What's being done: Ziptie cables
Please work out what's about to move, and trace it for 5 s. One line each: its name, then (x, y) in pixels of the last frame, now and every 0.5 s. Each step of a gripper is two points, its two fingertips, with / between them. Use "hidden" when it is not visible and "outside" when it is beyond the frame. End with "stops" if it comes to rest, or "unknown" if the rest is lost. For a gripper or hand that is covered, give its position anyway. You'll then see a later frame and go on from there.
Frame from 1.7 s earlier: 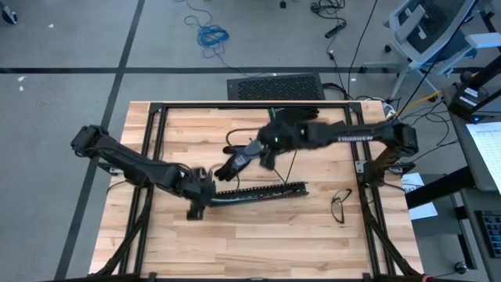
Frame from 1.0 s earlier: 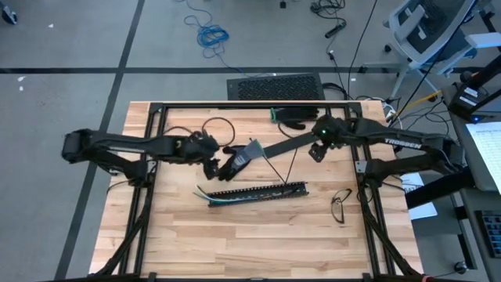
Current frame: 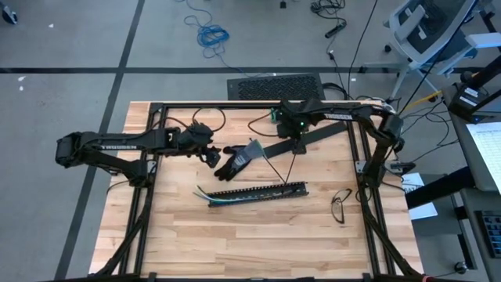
flat black duct cover: (304, 140) (304, 139) (304, 138) (305, 136) (305, 136) (305, 136) (299, 142) (294, 147) (291, 152) stops
black glove with gray cuff: (238, 161) (238, 160) (237, 160) (237, 160) (237, 160) (237, 160) (232, 163) (227, 165) (223, 168) stops
robot's right gripper: (291, 148)/(290, 137) (295, 153)/(293, 142) (293, 150)/(290, 140) (291, 140)/(289, 129) (290, 146)/(289, 135) (290, 146)/(288, 136) (286, 148)/(285, 139) (269, 152)/(270, 146) (268, 151)/(270, 143) (267, 153)/(267, 142) (273, 159)/(273, 147)

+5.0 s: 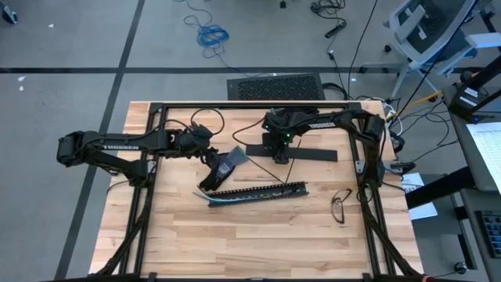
flat black duct cover: (292, 153) (292, 152) (291, 152) (291, 152) (291, 152) (291, 152) (291, 152) (292, 151) (288, 144) (281, 132) (274, 120)
robot's right gripper: (273, 159)/(273, 147) (274, 158)/(273, 148) (274, 157)/(274, 147) (274, 157)/(274, 147) (274, 157)/(274, 148) (274, 157)/(274, 148) (274, 157)/(274, 148) (274, 157)/(274, 148) (274, 155)/(273, 146) (258, 139)/(258, 129) (258, 125)/(258, 113)

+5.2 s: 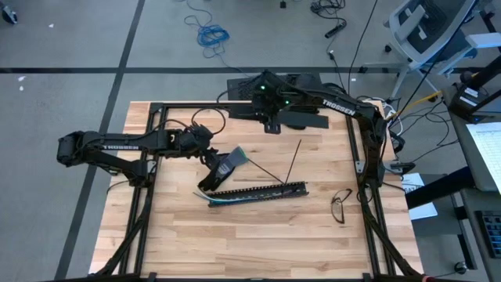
flat black duct cover: (279, 118) (288, 138) (296, 157) (302, 174) (295, 185) (293, 185) (291, 186) (294, 189) (296, 192) (298, 191) (300, 190)
black zip tie: (292, 165) (292, 165) (292, 165) hidden (291, 165) (289, 164) (290, 167) (299, 176) (296, 170) stops
robot's left gripper: (210, 142)/(217, 150) (210, 143)/(218, 151) (211, 146)/(218, 154) (218, 174)/(223, 184) (207, 181)/(212, 192) (215, 181)/(220, 191) (230, 184)/(236, 194) (237, 183)/(242, 195) stops
robot's right gripper: (261, 122)/(261, 110) (274, 143)/(273, 131) (272, 165)/(270, 153) (284, 185)/(280, 174) (277, 193)/(276, 181) (275, 194)/(272, 182) (276, 195)/(273, 184) (276, 196)/(275, 184) (277, 200)/(276, 188) (274, 201)/(273, 189) (281, 199)/(279, 187)

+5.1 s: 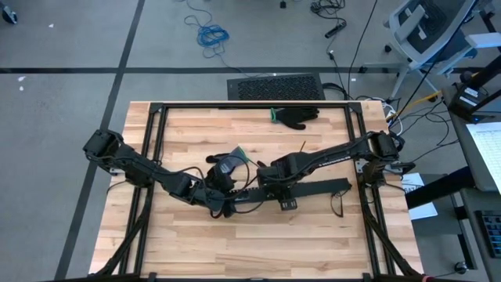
black zip tie: (294, 166) (290, 166) (296, 172) (300, 181) (299, 182) (298, 180) (299, 181) (301, 183) (303, 185) stops

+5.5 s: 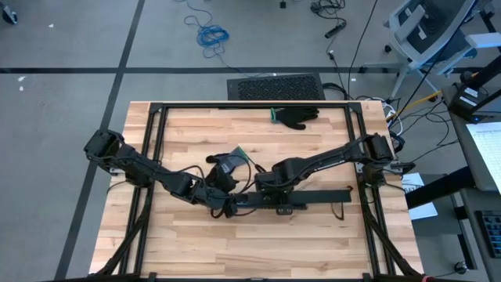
flat black duct cover: (299, 197) (299, 196) (300, 194) (305, 199) (301, 196) (297, 180) (297, 179) stops
robot's left gripper: (239, 182)/(244, 194) (239, 181)/(244, 193) (237, 180)/(242, 192) (236, 180)/(241, 192) (231, 179)/(236, 191) (231, 180)/(235, 192) (222, 183)/(227, 195) stops
robot's right gripper: (279, 204)/(279, 192) (279, 205)/(279, 194) (278, 199)/(279, 187) (293, 206)/(294, 194) (281, 199)/(282, 187) (280, 186)/(281, 176) (278, 175)/(283, 165) (275, 171)/(283, 158) (282, 176)/(292, 163) stops

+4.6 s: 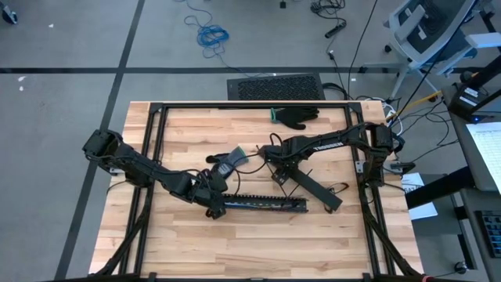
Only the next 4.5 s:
flat black duct cover: (299, 177) (300, 177) (300, 177) (293, 161) (286, 146) (288, 133) (295, 127) (298, 125) stops
robot's left gripper: (222, 188)/(226, 199) (222, 187)/(226, 198) (222, 186)/(227, 197) (222, 185)/(227, 196) (227, 184)/(231, 195) (241, 180)/(239, 193) (249, 184)/(244, 194) (248, 194)/(247, 195) (253, 192)/(250, 201) (251, 189)/(249, 197)
robot's right gripper: (284, 174)/(291, 165) (283, 174)/(290, 165) (284, 174)/(290, 166) (279, 171)/(285, 162) (271, 148)/(278, 139) (272, 129)/(279, 119) (281, 125)/(287, 116) (283, 123)/(289, 113) stops

